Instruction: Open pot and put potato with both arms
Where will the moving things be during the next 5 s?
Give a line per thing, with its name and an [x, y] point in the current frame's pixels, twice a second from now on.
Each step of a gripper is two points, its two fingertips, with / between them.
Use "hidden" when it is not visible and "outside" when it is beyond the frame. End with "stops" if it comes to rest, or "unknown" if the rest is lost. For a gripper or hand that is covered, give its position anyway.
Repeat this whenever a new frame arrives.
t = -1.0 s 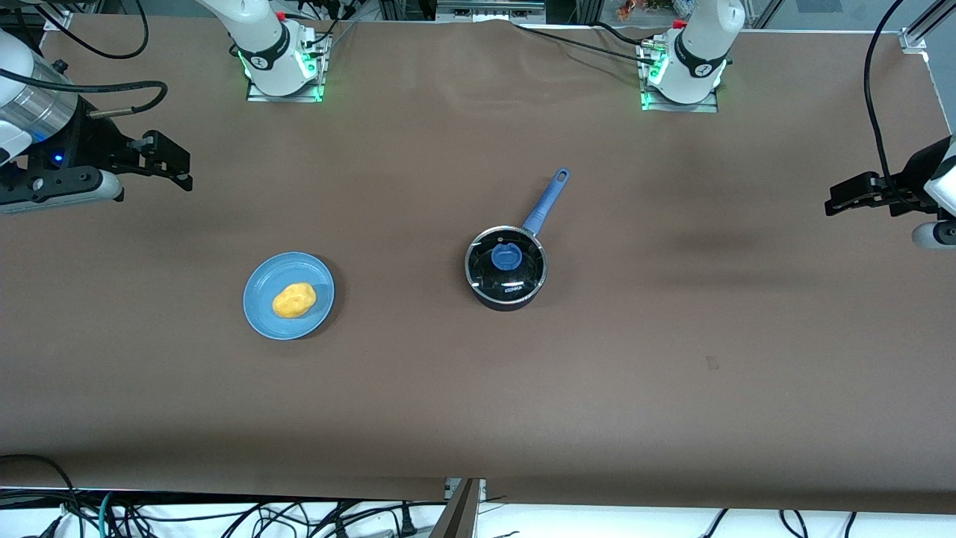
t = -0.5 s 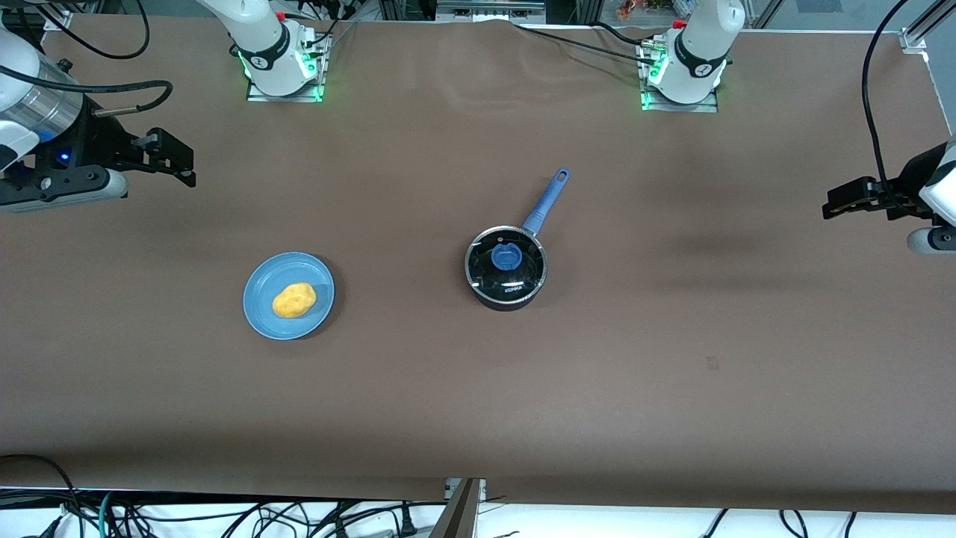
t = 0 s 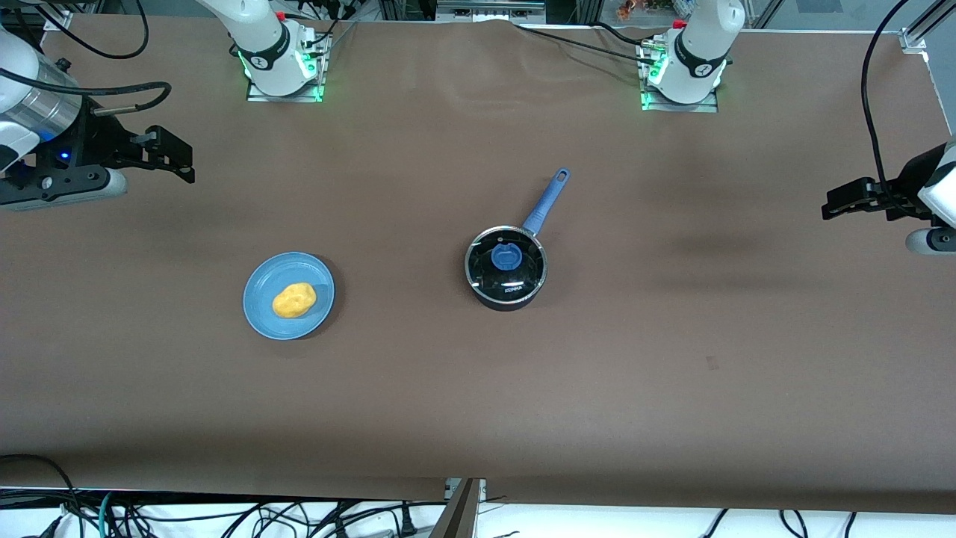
robot's left gripper: [825, 213]/[885, 213] [823, 213]/[882, 214] [821, 214]/[880, 215] [763, 221]/[816, 226] [614, 250]/[662, 246] [523, 252]/[568, 246] [488, 256]/[530, 250] [489, 259]/[530, 253] [482, 261]/[524, 256] [485, 263]/[525, 258] [493, 263]/[521, 259]
robot's right gripper: [130, 188]/[192, 179] [116, 185]/[178, 177] [116, 185]/[178, 177] [125, 213]/[189, 202] [151, 215]/[216, 200] [143, 214]/[207, 201] [140, 214]/[204, 202] [134, 215]/[197, 204] [136, 224]/[197, 215] [193, 265]/[243, 259] [243, 286]/[284, 295]

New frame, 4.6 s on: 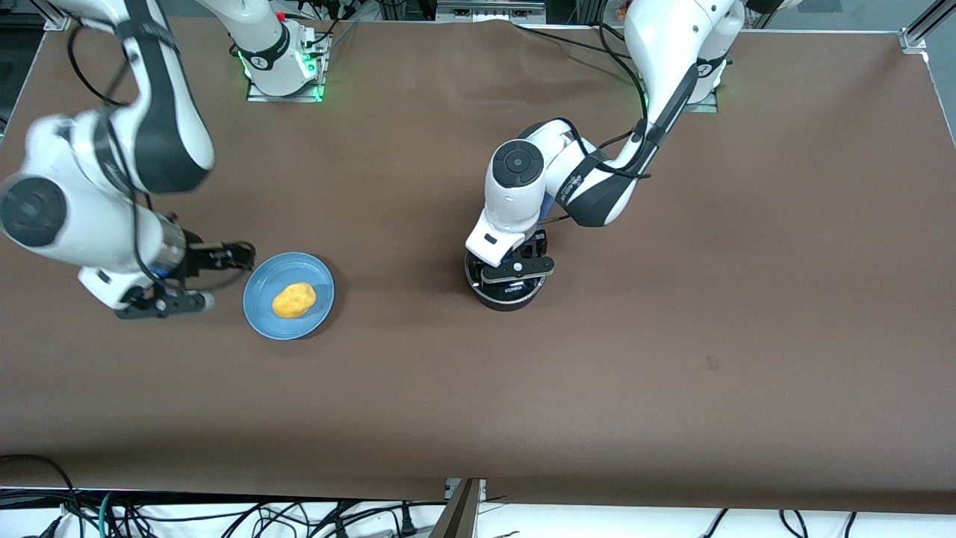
glass lid with blue knob: [506, 263] [507, 260] [508, 258] [560, 272] [681, 302] [777, 297] [796, 296] [787, 294] stops
yellow potato: [294, 300] [294, 300] [294, 300] [294, 300] [313, 296] [435, 256] [508, 251] [511, 263] [505, 260] stops
robot's left gripper: [485, 263]/[525, 258] [493, 263]/[521, 259] [494, 258]/[523, 254] [544, 264]/[576, 263] [674, 303]/[707, 307] [776, 294]/[806, 302] [791, 290]/[819, 299] [784, 290]/[811, 298] [796, 286]/[838, 298] [829, 242]/[882, 249] [850, 196]/[912, 199]
robot's right gripper: [202, 273]/[250, 269] [250, 285]/[289, 296] [269, 292]/[305, 306] [275, 295]/[307, 307] [299, 295]/[327, 300] [427, 252]/[456, 259] [497, 244]/[524, 254] [466, 254]/[504, 270] [319, 256]/[369, 264] [198, 193]/[253, 197] [132, 162]/[191, 161]

